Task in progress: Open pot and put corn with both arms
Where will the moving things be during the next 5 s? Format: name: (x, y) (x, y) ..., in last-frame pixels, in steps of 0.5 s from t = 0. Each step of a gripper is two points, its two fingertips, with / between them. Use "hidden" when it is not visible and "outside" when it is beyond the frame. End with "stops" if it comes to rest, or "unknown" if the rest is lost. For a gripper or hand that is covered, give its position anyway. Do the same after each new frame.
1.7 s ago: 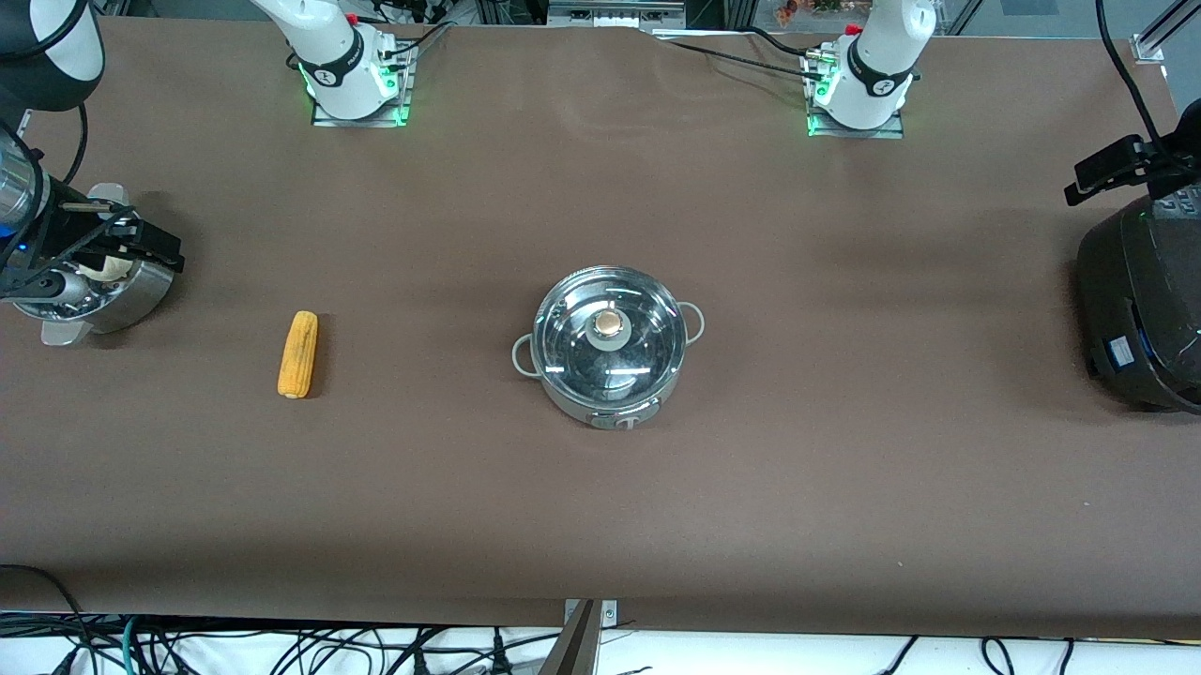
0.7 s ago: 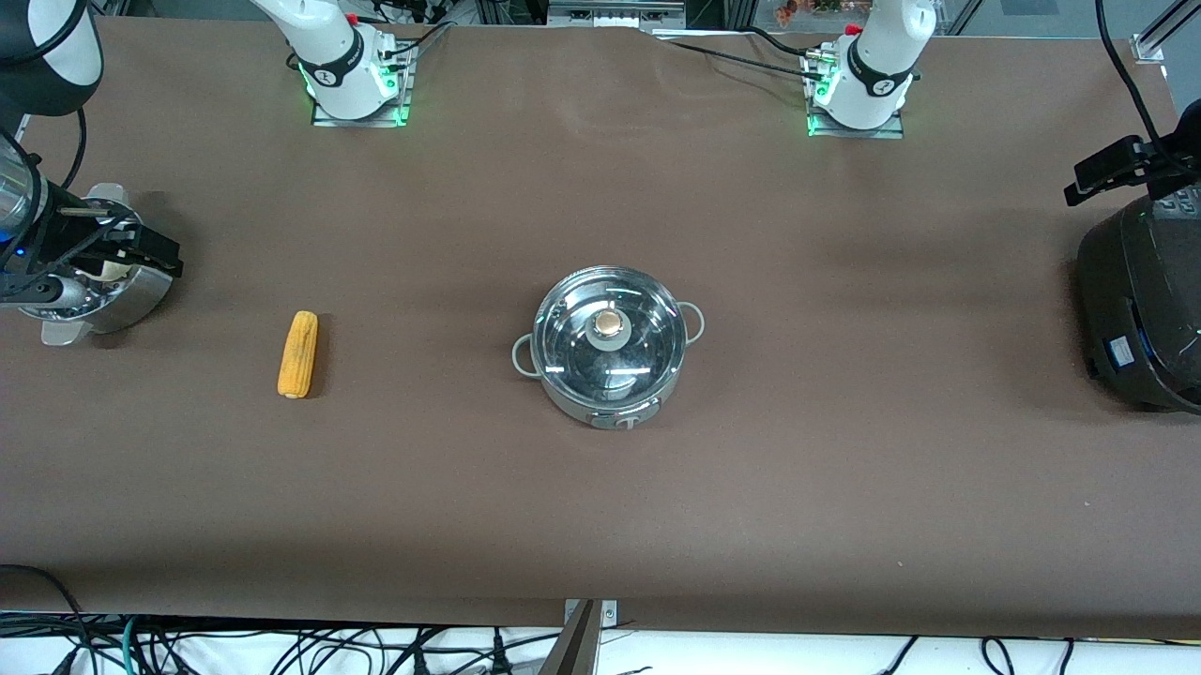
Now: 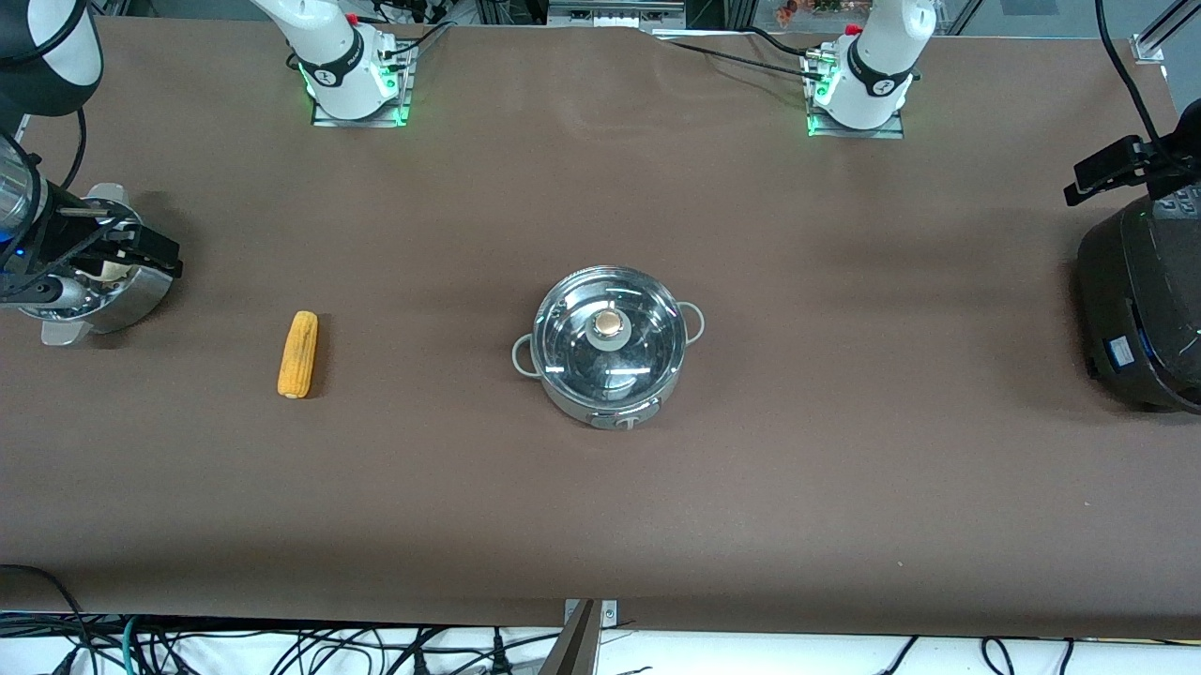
robot's left gripper: (1070, 197)/(1148, 191) (1069, 195)/(1147, 189) (1068, 194)/(1146, 189) (1068, 194)/(1146, 189) (1068, 194)/(1146, 189) (1068, 194)/(1146, 189) (1013, 195)/(1089, 197) (867, 236)/(942, 243) (769, 264)/(833, 269) (634, 284)/(692, 275) (572, 307)/(625, 291)
robot's right gripper: (104, 269)/(176, 271) (104, 269)/(176, 271) (104, 269)/(176, 271) (104, 269)/(176, 271) (104, 269)/(176, 271) (104, 269)/(176, 271) (122, 284)/(192, 284) (196, 350)/(256, 349) (253, 375)/(304, 374) (267, 361)/(316, 361) (280, 358)/(320, 357)

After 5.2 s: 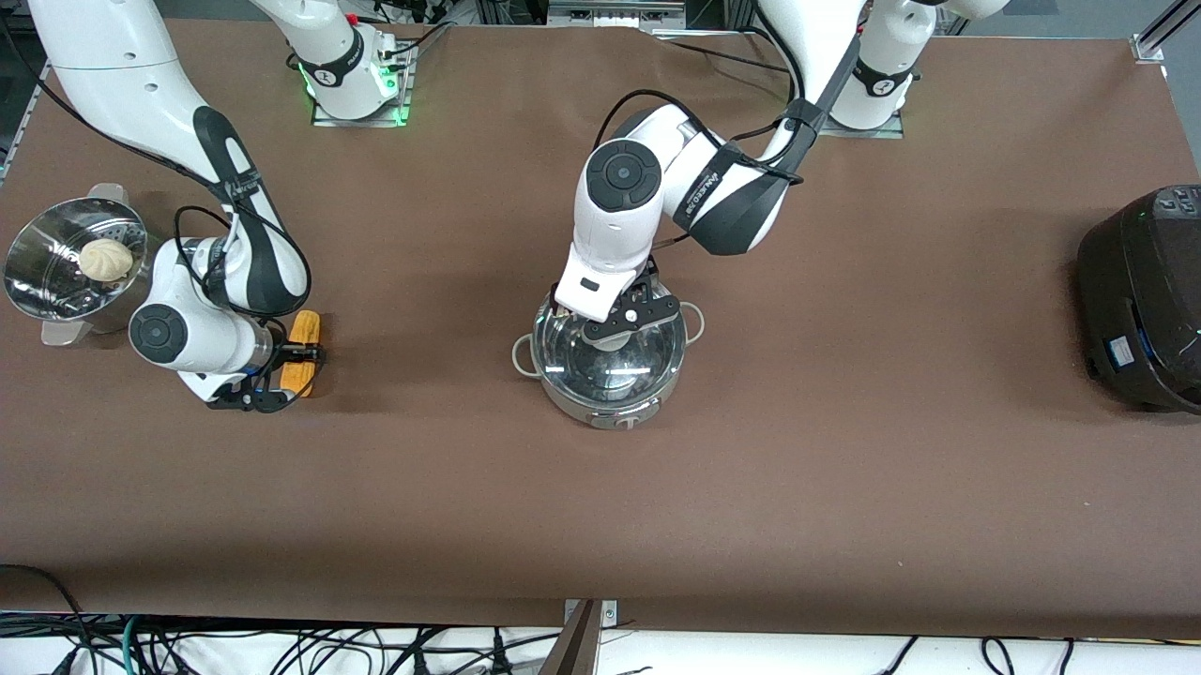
yellow corn cob: (300, 354) (287, 354) (262, 351) (231, 347) (220, 326) (278, 308) (453, 287) (509, 308) (566, 330) (616, 349) (623, 352)
glass pot lid with knob: (608, 336) (608, 336) (608, 336) (608, 336) (622, 322) (720, 335) (867, 351) (877, 354) (886, 357) stops
robot's left gripper: (572, 311)/(626, 295) (572, 321)/(623, 306) (578, 324)/(618, 312) (589, 323)/(616, 315) (601, 301)/(629, 292) (698, 314)/(730, 308) (875, 333)/(905, 334) (911, 342)/(939, 348) (894, 341)/(919, 346) (889, 339)/(923, 346) (907, 322)/(960, 333)
robot's right gripper: (290, 356)/(316, 356) (286, 356)/(309, 356) (254, 358)/(273, 358) (229, 351)/(250, 350) (215, 330)/(238, 328) (271, 312)/(295, 309) (461, 288)/(486, 287) (574, 310)/(596, 309) (596, 328)/(616, 327) (607, 331)/(626, 330) (597, 330)/(636, 327)

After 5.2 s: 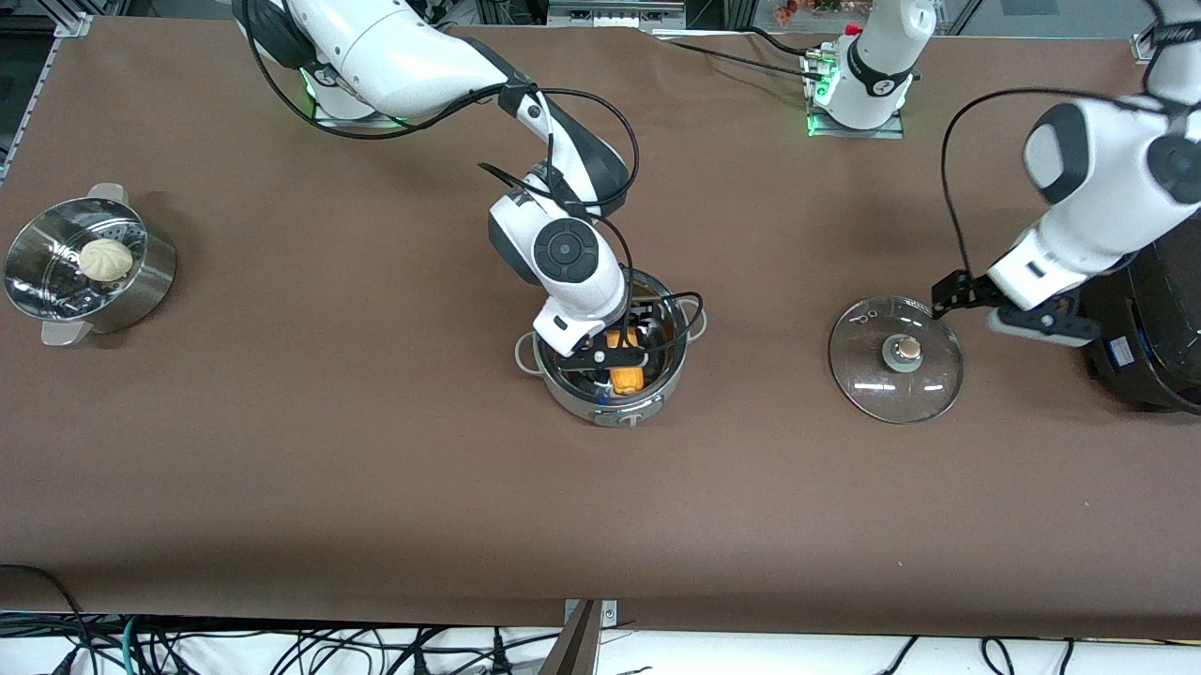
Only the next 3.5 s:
robot's left gripper: (933, 316)/(990, 327) (1006, 245)/(1075, 258) (1073, 163)/(1154, 168) (1037, 172)/(1115, 167) (1049, 193)/(1129, 185) stops
robot's right gripper: (591, 330)/(641, 327) (559, 325)/(617, 319) (392, 303)/(461, 293) (156, 285)/(230, 285) (84, 243)/(152, 255) (109, 235)/(174, 250) (129, 233)/(194, 242) (132, 239)/(198, 245)

